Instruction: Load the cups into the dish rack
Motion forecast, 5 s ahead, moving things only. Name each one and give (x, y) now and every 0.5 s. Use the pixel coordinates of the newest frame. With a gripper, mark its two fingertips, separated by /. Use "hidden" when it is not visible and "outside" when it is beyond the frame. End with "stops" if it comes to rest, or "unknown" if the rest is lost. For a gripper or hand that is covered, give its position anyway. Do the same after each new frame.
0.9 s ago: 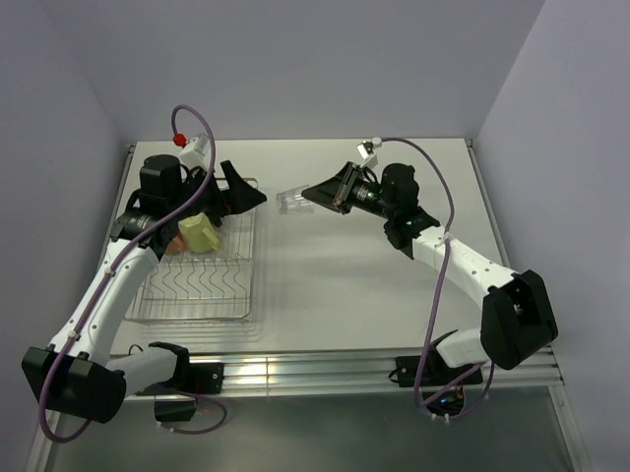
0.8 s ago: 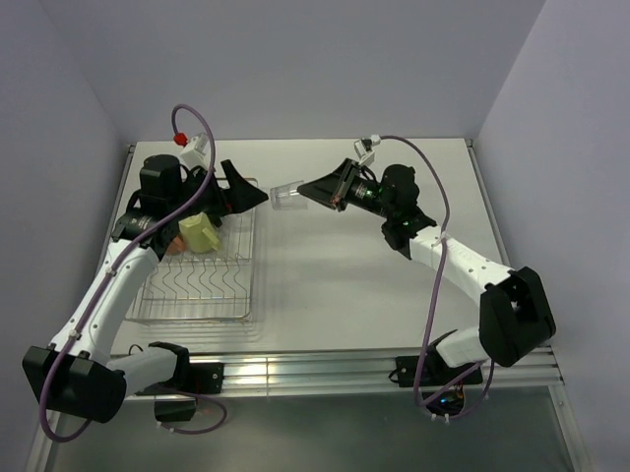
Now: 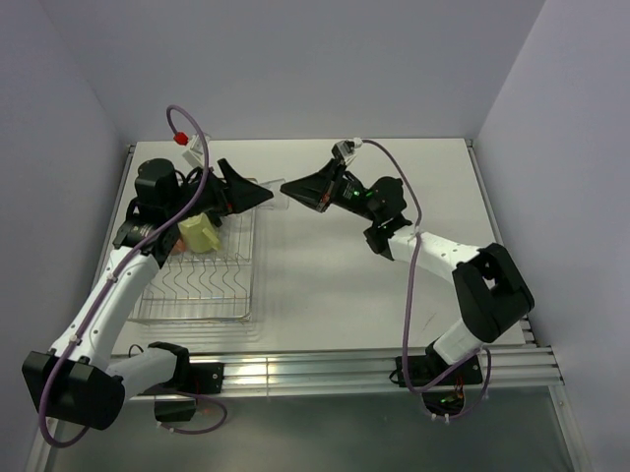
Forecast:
clear plastic cup: (271, 196) (265, 198) (263, 199) (263, 199) (257, 198) (244, 199) (232, 206) (231, 214) (231, 218) stops
robot's left gripper: (255, 195)/(271, 192) (258, 195)/(270, 193) (255, 200)/(269, 198) (256, 201)/(267, 200) (250, 199)/(262, 198) (225, 204)/(244, 201) (216, 215)/(238, 210) (221, 223)/(243, 221) (223, 228)/(245, 227) (223, 232)/(245, 231) (223, 233)/(244, 233)
robot's right gripper: (281, 187)/(281, 187) (273, 193)/(273, 193) (272, 189)/(272, 189) (273, 189)/(273, 189) (275, 188)/(273, 192) (283, 196)/(289, 202) (314, 195)/(325, 199) (325, 196)/(337, 200) (326, 198)/(338, 203) stops

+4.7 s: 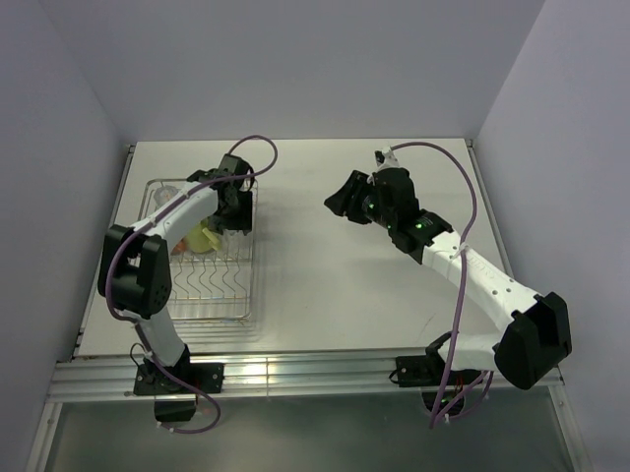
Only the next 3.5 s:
robot's left gripper: (223, 233)/(245, 233) (223, 234)/(244, 234) (223, 236)/(246, 236) (220, 235)/(247, 236) (223, 230)/(250, 231) (219, 203)/(248, 203) (243, 181)/(277, 185) (254, 188)/(285, 194)
robot's right gripper: (327, 201)/(339, 205) (327, 203)/(339, 207) (327, 203)/(339, 207) (327, 203)/(339, 207) (327, 203)/(339, 207) (331, 203)/(344, 207) (373, 194)/(402, 200) (404, 209)/(434, 215)

